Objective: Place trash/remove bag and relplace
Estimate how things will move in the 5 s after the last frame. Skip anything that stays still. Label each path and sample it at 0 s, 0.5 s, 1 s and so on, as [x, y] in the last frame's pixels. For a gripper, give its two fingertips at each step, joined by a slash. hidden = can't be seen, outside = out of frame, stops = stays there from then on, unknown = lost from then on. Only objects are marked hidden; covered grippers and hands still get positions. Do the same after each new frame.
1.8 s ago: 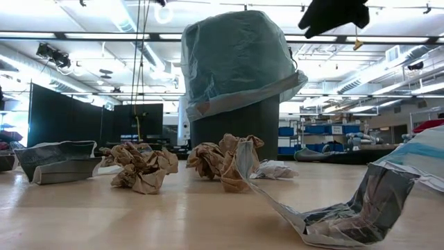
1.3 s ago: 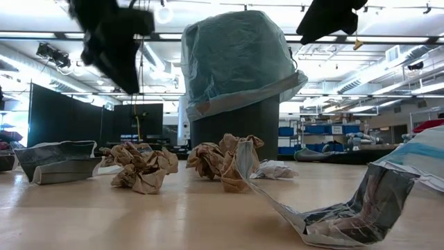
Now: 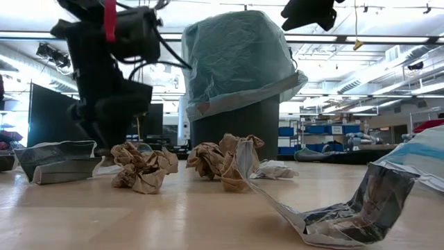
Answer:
small crumpled brown paper: [118, 154] [120, 154] [125, 132] [161, 58] hidden hidden hidden hidden hidden hidden hidden
robot's left gripper: [109, 160]/[119, 163] [111, 167]/[115, 168] [124, 144]/[125, 144] [162, 70]/[162, 69] outside outside [237, 23]/[241, 19] [228, 32]/[233, 28] [231, 43]/[236, 38] [235, 38]/[241, 31] [243, 28]/[249, 21]
robot's right gripper: [281, 2]/[281, 13] [280, 4]/[281, 16] [279, 7]/[280, 18] [279, 8]/[281, 19] [279, 7]/[281, 19] outside/[271, 9] outside outside outside outside outside

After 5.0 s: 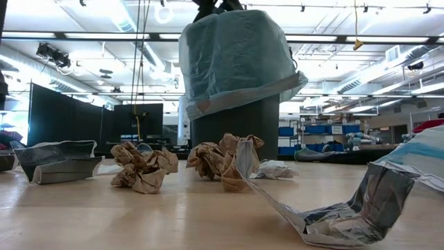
small crumpled brown paper: hidden hidden hidden hidden hidden hidden hidden hidden hidden [93, 152] [119, 109]
robot's left gripper: [243, 28]/[249, 21] [241, 34]/[252, 20] outside outside [147, 28]/[164, 0] [120, 23]/outside [95, 57]/[71, 43] [72, 146]/[48, 144] [77, 158]/[66, 162] [87, 157]/[87, 157] [113, 106]/[113, 106]
robot's right gripper: outside outside outside [258, 2]/[259, 18] outside/[231, 16] outside outside outside outside outside outside

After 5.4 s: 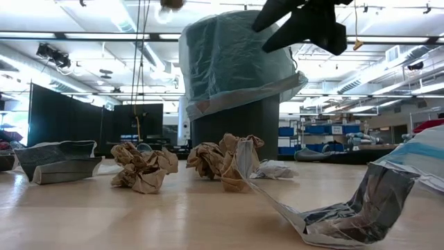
large crumpled brown paper: [225, 162] [225, 162] [225, 162] [225, 162] [223, 163] [225, 152] [201, 64] hidden hidden [233, 1] hidden
robot's left gripper: outside outside [225, 37]/[233, 32] outside outside outside outside outside outside outside outside
robot's right gripper: [250, 11]/[258, 30] outside outside [253, 50]/[264, 77] [206, 136]/[228, 146] [225, 159]/[226, 160] [180, 59]/[181, 59] outside outside outside [236, 23]/[236, 23]

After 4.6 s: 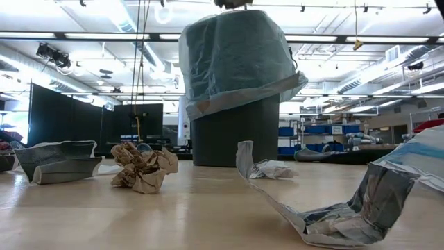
folded gray newspaper piece: [59, 162] [59, 162] [59, 162] [59, 162] [59, 162] [59, 162] [59, 162] [60, 164] [82, 118] [119, 44] [159, 2]
robot's left gripper: outside outside outside outside [75, 56]/[82, 38] [55, 115]/[65, 96] [63, 140]/[70, 121] [65, 173]/[71, 160] [66, 174]/[67, 174] [144, 36]/[144, 35] outside
robot's right gripper: outside [236, 24]/[237, 24] [233, 22]/[240, 26] outside outside outside outside outside outside outside outside

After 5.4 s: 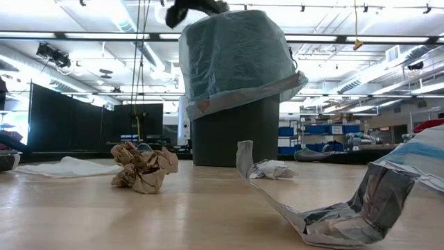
folded gray newspaper piece: [196, 9] [199, 22] [194, 22] hidden hidden hidden hidden hidden hidden hidden hidden
dark newspaper scrap: [6, 162] [6, 162] [6, 162] [6, 162] [6, 162] [6, 162] [6, 162] [6, 165] [10, 163] [83, 57] [142, 24]
robot's left gripper: [219, 12]/[219, 11] [228, 31]/[231, 25] [222, 26]/[231, 6] [143, 14]/[149, 3] [80, 37]/[89, 27] [14, 95]/[18, 85] outside outside outside [93, 67]/[94, 66] [165, 1]/[165, 0]

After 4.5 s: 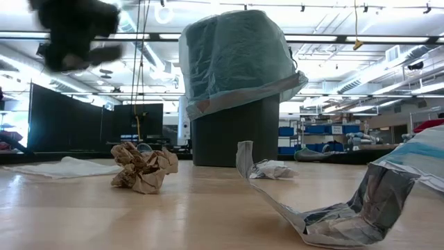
dark newspaper scrap: [83, 57] [142, 24] [192, 16] [193, 19] hidden hidden hidden hidden hidden hidden hidden
white paper napkin: [68, 168] [68, 168] [68, 168] [68, 168] [68, 168] [68, 168] [68, 168] [68, 168] [68, 168] [87, 144] [135, 83]
robot's left gripper: [93, 67]/[94, 66] [165, 1]/[165, 0] [217, 21]/[219, 17] [222, 21]/[228, 5] [202, 19]/[209, 1] [135, 34]/[140, 24] [86, 71]/[94, 68] [54, 137]/[64, 138] [51, 165]/[61, 168] [57, 169]/[58, 169] [118, 93]/[118, 93]

